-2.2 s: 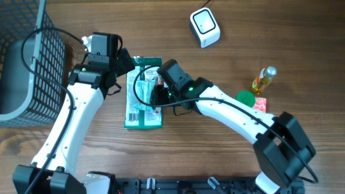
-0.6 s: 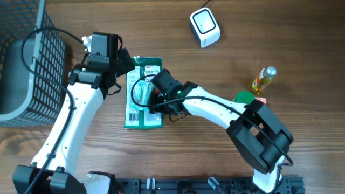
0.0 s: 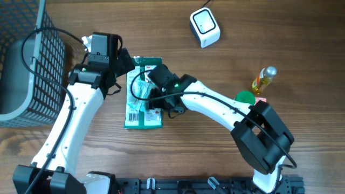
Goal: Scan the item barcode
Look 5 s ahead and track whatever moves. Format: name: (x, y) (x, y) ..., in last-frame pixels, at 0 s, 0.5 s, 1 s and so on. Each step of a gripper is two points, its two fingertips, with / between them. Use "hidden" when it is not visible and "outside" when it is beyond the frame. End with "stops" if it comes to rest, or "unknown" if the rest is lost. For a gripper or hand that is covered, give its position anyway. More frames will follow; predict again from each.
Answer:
red stick sachet: hidden hidden hidden hidden hidden (178, 85) (200, 68) (192, 61) (177, 69) (167, 79) (163, 83)
robot's right gripper: (152, 104)/(169, 106) (154, 106)/(165, 107) (153, 104)/(162, 105) (155, 106)/(161, 107) (158, 107)/(158, 107) (180, 97)/(181, 97) (215, 79)/(216, 78) (203, 73)/(204, 72) (188, 83)/(189, 83) (183, 88)/(183, 88) (180, 91)/(180, 91)

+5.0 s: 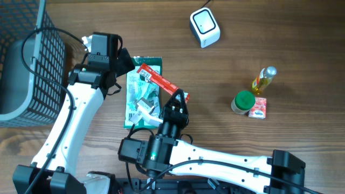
red stick sachet: (163, 83) (161, 86) (160, 87) (160, 87) (158, 88) (178, 78) hidden (199, 15) (200, 16) (202, 22) (206, 28)
robot's right gripper: (180, 91)/(180, 91) (177, 94)/(177, 93) (176, 95)/(176, 95) (176, 95)/(176, 95) (175, 96)/(175, 96) (189, 89)/(190, 89) (187, 86)/(187, 86) (202, 34)/(202, 34) (198, 24)/(198, 24) (200, 35)/(200, 35) (206, 44)/(207, 44)

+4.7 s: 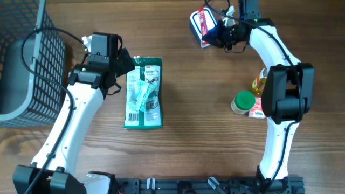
red stick sachet: (203, 25) (208, 30) (216, 32) (199, 62) (199, 83) (210, 89) (217, 94) (218, 98) stops
robot's right gripper: (203, 40)/(203, 40) (207, 44)/(207, 44) (219, 37)/(219, 37) (200, 73)/(200, 74) (201, 99)/(202, 99) (210, 98)/(210, 98) (216, 102)/(220, 102) (206, 97)/(215, 98) (156, 97)/(166, 98) (144, 97)/(152, 99) (144, 92)/(151, 95)

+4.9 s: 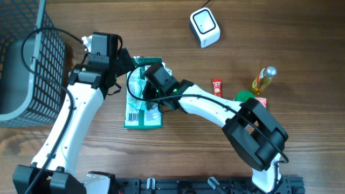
small teal packet: (140, 94) (140, 94) (140, 94) (140, 94) (140, 94) (140, 94) (140, 94) (140, 94) (140, 94) (141, 95) (151, 97)
robot's right gripper: (144, 93)/(151, 95) (143, 91)/(150, 94) (142, 90)/(150, 93) (141, 90)/(150, 93) (142, 90)/(150, 93) (143, 93)/(150, 95) (142, 93)/(152, 96) (143, 93)/(152, 96) (143, 93)/(152, 96) (145, 93)/(149, 95) (151, 95)/(152, 95)

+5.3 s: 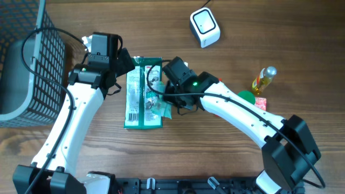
small teal packet: (163, 100) (169, 102) (173, 103) (175, 103) (176, 103) (177, 103) (177, 103) (178, 103) (179, 103) stops
robot's left gripper: (99, 70)/(125, 59) (99, 70)/(125, 59) (99, 70)/(125, 59) (99, 70)/(125, 59) (115, 82)/(140, 72) (136, 86)/(137, 86) (157, 98)/(157, 98) (162, 100)/(162, 100) (172, 103)/(172, 103) (170, 107)/(170, 107) (170, 93)/(170, 93)
robot's right gripper: (169, 99)/(170, 99) (175, 101)/(175, 101) (180, 102)/(181, 102) (181, 101)/(182, 101) (175, 98)/(188, 104) (177, 85)/(193, 89) (185, 93)/(186, 93) (189, 96)/(189, 96) (185, 94)/(185, 94) (185, 98)/(185, 98) (185, 98)/(186, 98)

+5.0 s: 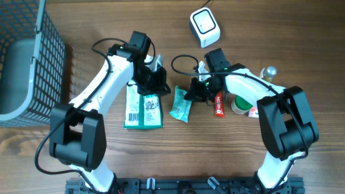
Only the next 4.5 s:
robot's left gripper: (170, 93)/(170, 93) (179, 110)/(179, 110) (172, 110)/(172, 110) (171, 110)/(171, 110) (171, 110)/(171, 110) (170, 110)/(170, 110) (165, 108)/(165, 108) (178, 116)/(178, 116) stops
robot's right gripper: (185, 98)/(186, 98) (186, 98)/(186, 98) (185, 98)/(186, 98) (178, 100)/(178, 100) (182, 110)/(182, 110) (185, 112)/(186, 112) (190, 113)/(191, 113) (191, 113)/(192, 113) (191, 113)/(191, 113) (180, 88)/(180, 88)

